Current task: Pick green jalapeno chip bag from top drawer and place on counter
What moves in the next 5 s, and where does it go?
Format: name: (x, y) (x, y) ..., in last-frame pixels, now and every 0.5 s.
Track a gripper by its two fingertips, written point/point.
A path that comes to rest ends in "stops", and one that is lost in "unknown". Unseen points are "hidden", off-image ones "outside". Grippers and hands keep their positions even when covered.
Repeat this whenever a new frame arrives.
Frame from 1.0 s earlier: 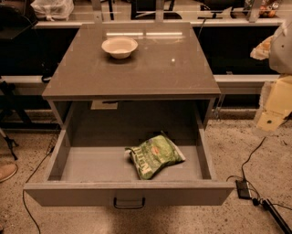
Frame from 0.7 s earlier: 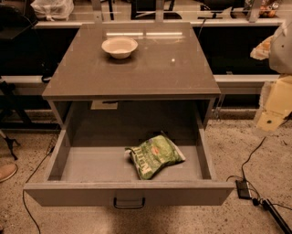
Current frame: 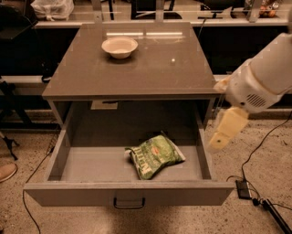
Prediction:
green jalapeno chip bag: (155, 155) (155, 155) (155, 155) (155, 155) (155, 155) (155, 155) (155, 155) (155, 154) (156, 151) (162, 146) (171, 137)
robot gripper: (212, 150)/(215, 88) (174, 154)/(184, 100) (151, 157)/(167, 110) (141, 158)/(159, 116) (144, 160)/(162, 120) (149, 163)/(165, 124) (155, 165)/(168, 129) (159, 166)/(170, 135) (163, 161)/(168, 143) (169, 153)/(172, 146) (179, 144)/(183, 136)

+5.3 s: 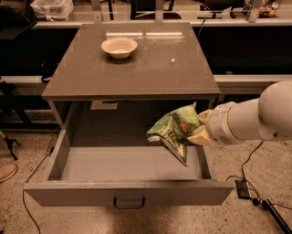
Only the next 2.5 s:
green jalapeno chip bag: (177, 130) (174, 105) (172, 80) (169, 56) (161, 45) (154, 40)
robot gripper: (187, 138)/(190, 129) (184, 114)/(187, 104) (181, 89)/(185, 79) (178, 66)/(182, 56) (169, 53)/(172, 45) (162, 48)/(165, 41)

